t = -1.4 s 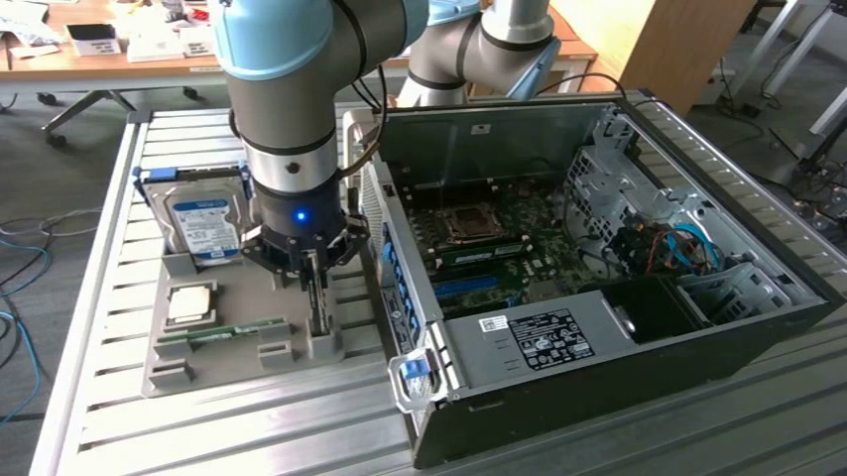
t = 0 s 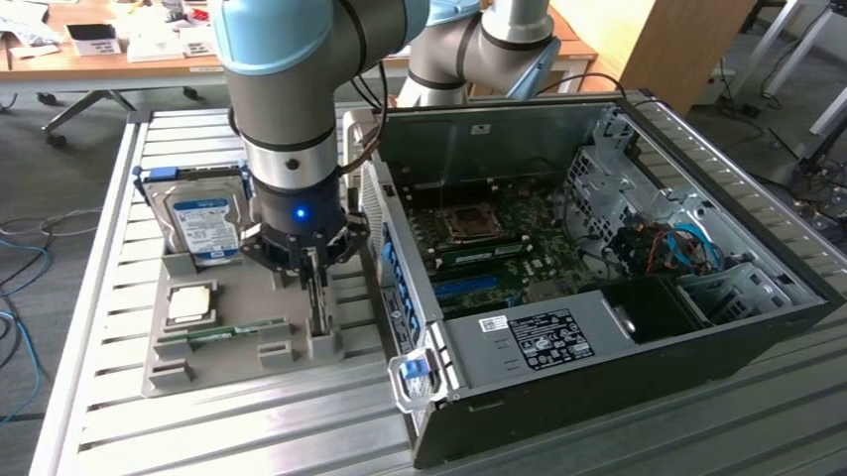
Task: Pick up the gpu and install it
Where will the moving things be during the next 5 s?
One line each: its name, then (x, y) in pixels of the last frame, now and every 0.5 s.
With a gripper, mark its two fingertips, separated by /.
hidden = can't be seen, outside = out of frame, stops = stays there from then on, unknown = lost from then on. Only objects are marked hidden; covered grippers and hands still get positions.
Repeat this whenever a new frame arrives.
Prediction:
graphics card: (316, 292) (316, 289) (315, 286) (315, 282) (315, 279) (314, 276) (314, 273) (313, 270) (312, 268) stops
gripper: (321, 282)/(306, 285) (320, 280)/(305, 282) (320, 276)/(305, 278) (320, 273)/(304, 275) (320, 270)/(304, 272) (319, 266)/(303, 268) (319, 263)/(303, 265) (318, 261)/(303, 263) (318, 258)/(302, 260) stops

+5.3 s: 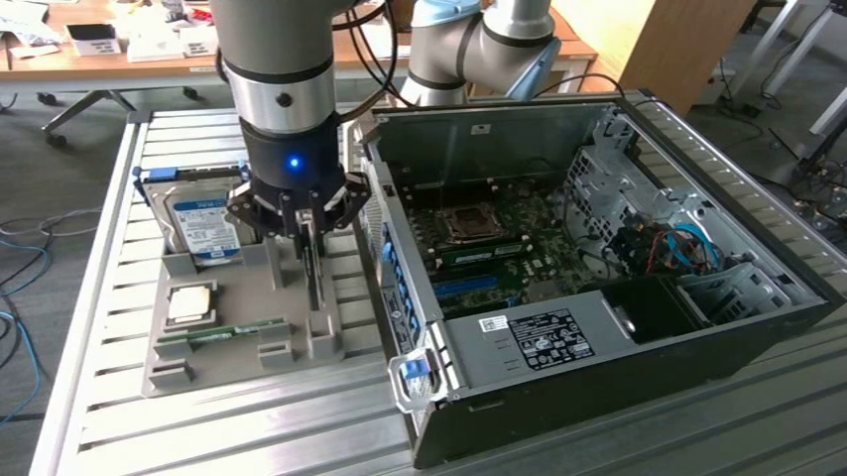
graphics card: (311, 260) (311, 258) (311, 255) (310, 252) (310, 248) (309, 245) (308, 242) (308, 239) (308, 236) stops
gripper: (318, 251)/(301, 253) (317, 249)/(301, 251) (317, 247)/(301, 249) (317, 244)/(300, 246) (317, 241)/(300, 243) (316, 238)/(299, 240) (316, 234)/(299, 236) (316, 232)/(299, 234) (315, 229)/(298, 231) stops

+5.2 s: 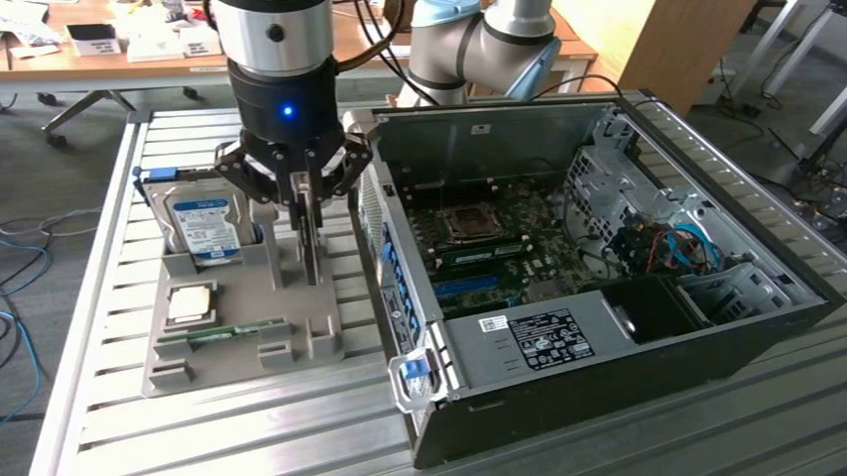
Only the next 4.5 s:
graphics card: (307, 229) (306, 225) (306, 222) (306, 219) (306, 216) (305, 212) (304, 207) (304, 203) (304, 198) (303, 192)
gripper: (315, 222)/(297, 224) (314, 219)/(297, 221) (314, 216)/(296, 218) (314, 213)/(296, 215) (314, 210)/(295, 212) (313, 207)/(295, 209) (313, 203)/(294, 204) (312, 198)/(294, 200) (312, 194)/(293, 196) (311, 189)/(292, 190)

